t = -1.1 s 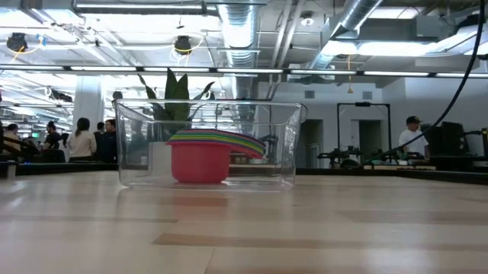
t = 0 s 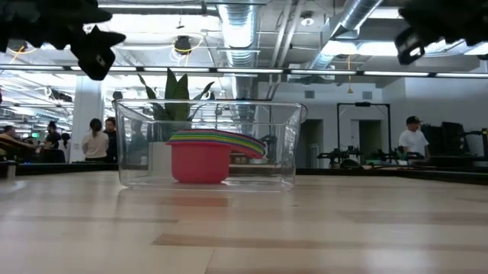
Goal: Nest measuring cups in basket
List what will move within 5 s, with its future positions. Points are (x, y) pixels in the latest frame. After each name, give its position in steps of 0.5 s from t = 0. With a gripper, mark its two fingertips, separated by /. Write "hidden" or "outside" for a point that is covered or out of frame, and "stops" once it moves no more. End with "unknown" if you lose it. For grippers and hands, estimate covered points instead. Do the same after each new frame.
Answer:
robot's left gripper: (123, 33)/(111, 16) (120, 39)/(111, 23) (126, 52)/(118, 37) (129, 55)/(123, 40) (125, 52)/(117, 37) (125, 62)/(118, 49) stops
robot's right gripper: outside/(399, 7) (407, 28)/(400, 34) (387, 43)/(383, 48) (381, 49)/(378, 54) (380, 65)/(377, 69) (380, 72)/(378, 77) stops

